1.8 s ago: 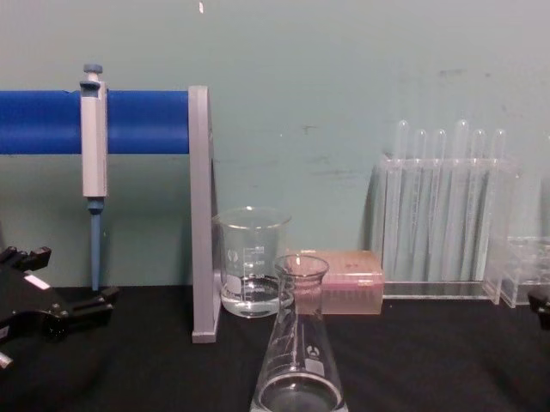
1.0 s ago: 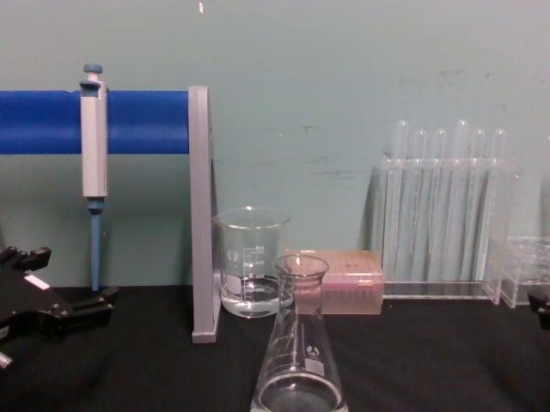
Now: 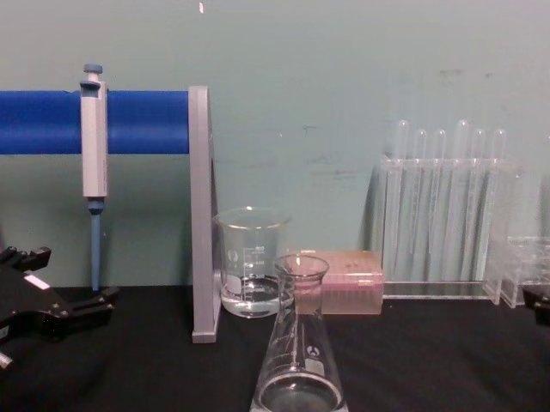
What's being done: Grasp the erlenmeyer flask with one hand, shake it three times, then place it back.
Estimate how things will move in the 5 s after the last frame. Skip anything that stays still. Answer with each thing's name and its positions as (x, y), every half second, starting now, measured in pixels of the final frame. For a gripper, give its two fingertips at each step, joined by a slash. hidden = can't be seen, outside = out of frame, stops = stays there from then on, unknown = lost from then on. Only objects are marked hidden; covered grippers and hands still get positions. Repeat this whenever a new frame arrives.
robot's right gripper: (532, 293)/outside (507, 283)/outside (469, 293)/(524, 268) (414, 319)/(465, 288) (344, 336)/(394, 298) (299, 330)/(352, 289) (271, 325)/(327, 284) (258, 318)/(314, 280) (252, 312)/(308, 276) (252, 312)/(309, 277) (260, 305)/(299, 281)

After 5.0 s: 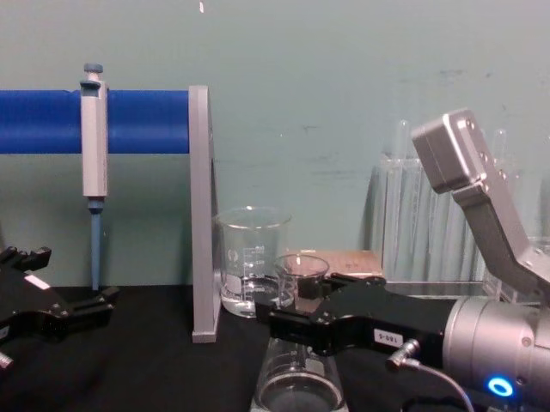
glass erlenmeyer flask: (300, 354) (303, 352) (309, 332) (320, 290) (338, 224) (348, 197) (352, 197) (350, 204) (334, 214) (293, 236) (251, 264)
robot's right gripper: (260, 305)/(299, 281) (268, 301)/(294, 285) (272, 295)/(298, 279) (286, 229)/(314, 217) (308, 156)/(336, 145) (322, 124)/(351, 115) (323, 133)/(352, 125) (321, 137)/(350, 128) (311, 144)/(339, 135) (257, 161)/(286, 149) (201, 177)/(232, 161)

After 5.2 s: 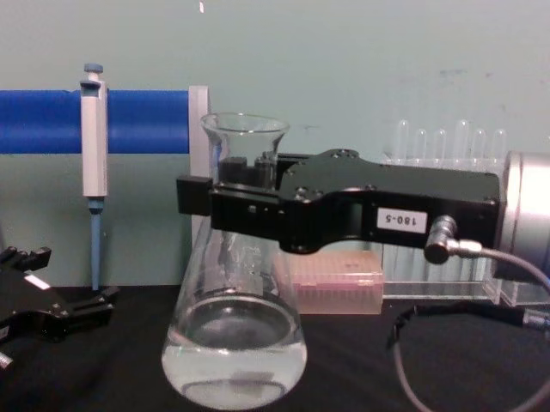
glass erlenmeyer flask: (237, 275) (257, 259) (302, 229) (361, 208) (408, 200) (429, 203) (402, 211) (347, 230) (288, 257) (250, 290) (244, 304)
robot's right gripper: (186, 187)/(217, 168) (197, 188)/(227, 170) (263, 155)/(291, 144) (333, 143)/(361, 135) (384, 140)/(412, 133) (410, 144)/(438, 137) (383, 149)/(411, 141) (318, 162)/(346, 152) (250, 182)/(279, 169) (201, 209)/(231, 190) (190, 220)/(221, 197)

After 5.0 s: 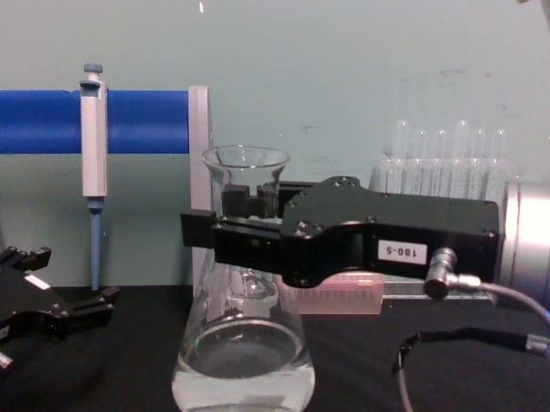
glass erlenmeyer flask: (244, 304) (282, 268) (337, 232) (398, 210) (432, 204) (435, 207) (404, 220) (366, 231) (346, 238) (333, 264) (324, 288)
robot's right gripper: (190, 220)/(221, 197) (223, 202)/(252, 184) (304, 164)/(331, 153) (376, 147)/(403, 139) (410, 146)/(437, 139) (414, 147)/(442, 140) (377, 159)/(404, 150) (335, 166)/(362, 156) (314, 170)/(341, 159) (301, 199)/(327, 187) (288, 223)/(313, 210)

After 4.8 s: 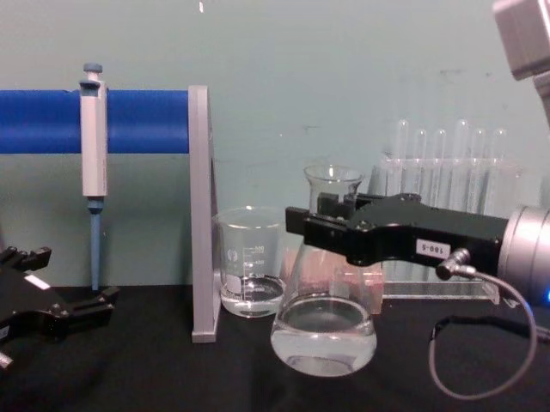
glass erlenmeyer flask: (326, 280) (322, 299) (319, 319) (316, 337) (315, 346) (315, 353) stops
robot's right gripper: (293, 213)/(318, 201) (281, 241)/(305, 227) (278, 262)/(302, 247) (280, 282)/(304, 267) (276, 294)/(300, 279) (276, 302)/(300, 286) (277, 304)/(301, 288) (270, 310)/(307, 285) (263, 316)/(315, 280) (281, 323)/(331, 285) (333, 323)/(380, 283)

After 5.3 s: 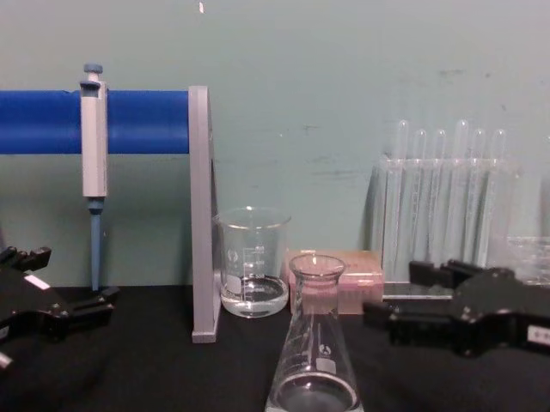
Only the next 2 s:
robot's right gripper: (364, 312)/(409, 272) (398, 230)/(454, 208) (403, 232)/(466, 218) (403, 282)/(466, 267) (403, 304)/(465, 288)

